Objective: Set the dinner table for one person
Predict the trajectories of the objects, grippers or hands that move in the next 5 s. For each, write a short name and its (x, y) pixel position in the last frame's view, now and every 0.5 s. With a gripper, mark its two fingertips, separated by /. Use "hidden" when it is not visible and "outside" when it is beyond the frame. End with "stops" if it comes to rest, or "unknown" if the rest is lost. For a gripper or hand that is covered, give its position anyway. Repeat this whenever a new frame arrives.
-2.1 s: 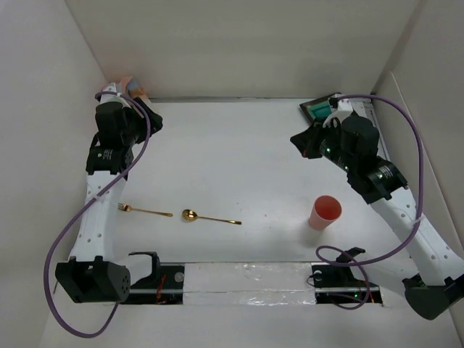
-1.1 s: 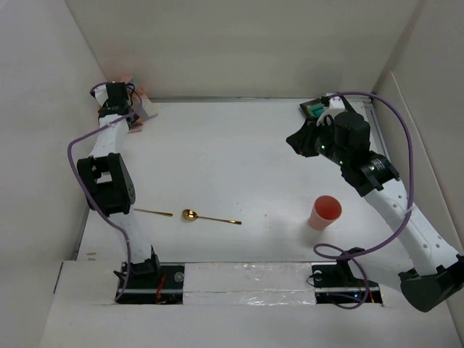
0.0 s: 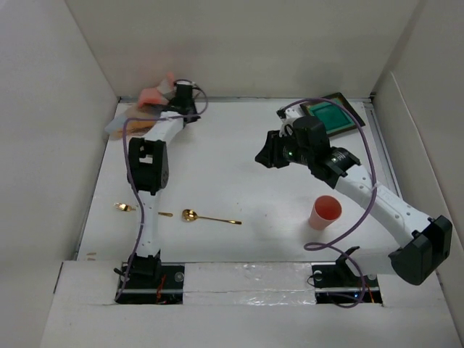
checkered cloth placemat: (146, 109) (226, 128) (233, 130) (233, 130) (233, 130) (233, 130) (233, 132) (226, 141) (225, 146) (225, 146) (227, 127)
robot's left gripper: (193, 117)/(194, 117) (222, 140)/(234, 139) (216, 119)/(226, 115) (224, 135)/(233, 129) (225, 131)/(230, 125) (226, 123)/(227, 122) (209, 120)/(209, 119) (196, 151)/(196, 150) (195, 152)/(195, 152) (196, 152)/(197, 151) (194, 135)/(195, 134)
robot's right gripper: (255, 158)/(260, 157) (269, 139)/(274, 139) (270, 138)/(270, 138) (270, 140)/(273, 140) (269, 141)/(272, 142) (269, 143)/(272, 143) (270, 131)/(279, 134) (265, 138)/(274, 143) (264, 142)/(272, 147) (267, 143)/(271, 146) (265, 141)/(265, 141)

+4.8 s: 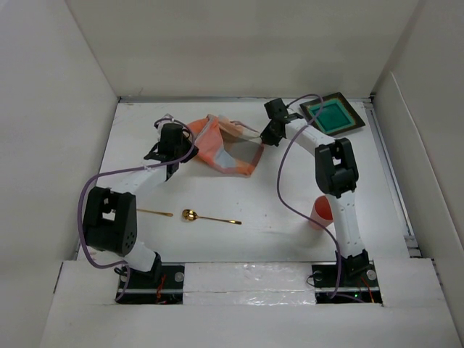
checkered cloth placemat: (225, 145) (230, 107) (240, 90) (235, 115) (233, 103) (238, 128) (240, 151) (241, 160) (241, 164) stops
robot's left gripper: (196, 149)/(197, 148) (176, 80)/(177, 79) (138, 43)/(139, 42) (170, 75)/(171, 74) (164, 77)/(165, 77) (182, 170)/(182, 170) (181, 180)/(181, 180) (180, 191)/(181, 190) (174, 183)/(180, 178) (173, 140)/(174, 140) (178, 154)/(183, 151)
robot's right gripper: (266, 142)/(266, 142) (271, 107)/(271, 107) (339, 37)/(339, 37) (297, 68)/(297, 68) (304, 81)/(304, 81) (295, 157)/(295, 157) (299, 171)/(299, 171) (300, 179)/(300, 179) (300, 166)/(307, 168) (334, 123)/(336, 125) (335, 134)/(338, 143)

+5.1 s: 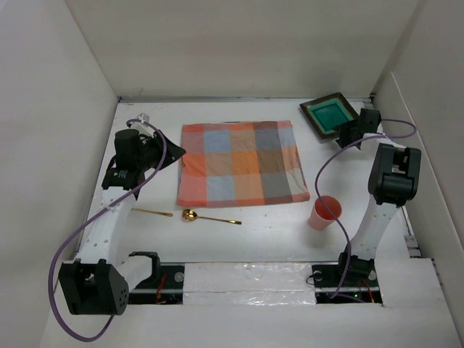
square green plate: (332, 115) (332, 115) (328, 109) (309, 95) (257, 139) (242, 152) (241, 160) (241, 166) stops
robot's left gripper: (178, 153)/(184, 150) (178, 151)/(184, 148) (178, 149)/(182, 147) (178, 141)/(182, 138) (179, 136)/(184, 134) (180, 140)/(184, 137) (180, 143)/(185, 140) (180, 144)/(185, 142) (181, 146)/(185, 144) (185, 141)/(185, 141) (189, 154)/(190, 154)
robot's right gripper: (335, 130)/(337, 139) (331, 132)/(332, 136) (332, 125)/(332, 125) (317, 114)/(317, 114) (269, 153)/(269, 153) (262, 156)/(262, 156) (261, 169)/(261, 169) (260, 175)/(260, 175) (262, 173)/(268, 176) (289, 145)/(289, 145) (315, 191)/(327, 197)

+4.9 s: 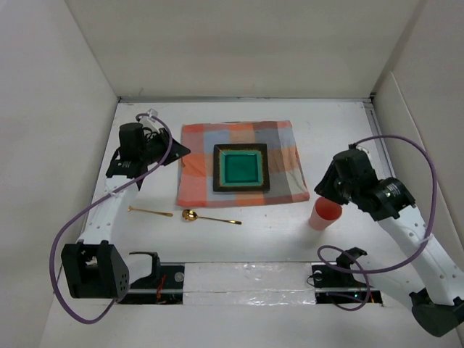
pink cup: (325, 212) (325, 213) (328, 165) (299, 121) (288, 117) (285, 120) stops
robot's left gripper: (188, 151)/(189, 150) (190, 158)/(192, 157) (190, 159)/(192, 158) (188, 158)/(190, 157) (185, 159)/(188, 157) (186, 158)/(189, 157) (185, 158)/(188, 157) (182, 136)/(183, 135) (171, 130)/(175, 128) (166, 126)/(171, 124) (165, 126)/(170, 124)
robot's right gripper: (317, 188)/(324, 191) (310, 202)/(321, 206) (324, 172)/(324, 172) (290, 105)/(290, 105) (282, 114)/(282, 114) (278, 118)/(280, 118) (273, 110)/(283, 109) (249, 140)/(249, 140) (214, 221)/(219, 214) (206, 221)/(211, 214) (207, 219)/(207, 219)

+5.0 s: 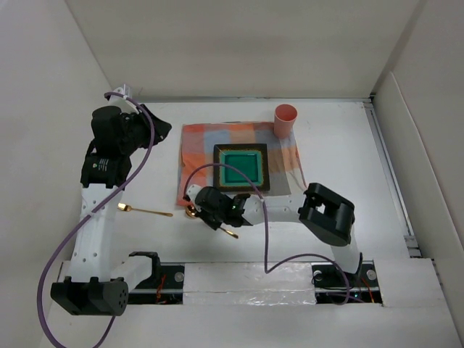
gold spoon: (211, 223) (244, 160) (279, 160) (281, 166) stops
gold fork: (143, 210) (143, 210) (143, 210) (143, 210) (143, 210) (143, 210) (143, 210) (143, 210) (144, 208) (159, 191) (197, 160)
robot's left gripper: (165, 126)/(170, 125) (170, 140)/(174, 138) (172, 145)/(177, 143) (173, 145)/(178, 143) (175, 142)/(180, 140) (156, 105)/(157, 104) (99, 138)/(102, 136) (119, 144)/(123, 142) (119, 146)/(124, 144) (132, 162)/(137, 159) (150, 175)/(154, 173)
robot's right gripper: (208, 220)/(208, 220) (242, 159)/(242, 159) (279, 157)/(279, 157) (283, 163)/(283, 163) (279, 162)/(287, 163) (215, 153)/(215, 153) (148, 203)/(150, 201) (145, 218)/(152, 206) (154, 212)/(154, 212) (157, 183)/(157, 183) (202, 157)/(202, 157)

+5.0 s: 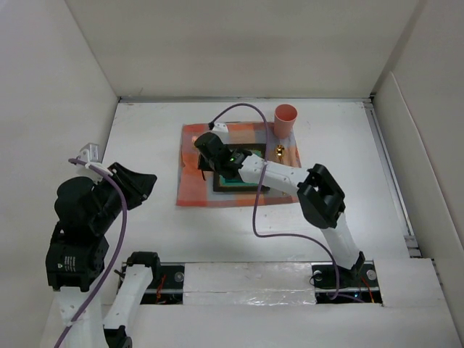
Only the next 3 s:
gold fork: (199, 157) (201, 166) (202, 170) stops
robot's left gripper: (152, 176)/(156, 174) (155, 183)/(159, 181) (157, 185)/(161, 184) (154, 184)/(159, 182) (152, 149)/(159, 143) (142, 137)/(155, 130) unknown
robot's right gripper: (202, 160)/(202, 160) (203, 167)/(203, 167) (201, 171)/(201, 171) (208, 168)/(212, 168) (266, 137)/(289, 137) (339, 127)/(363, 141) unknown

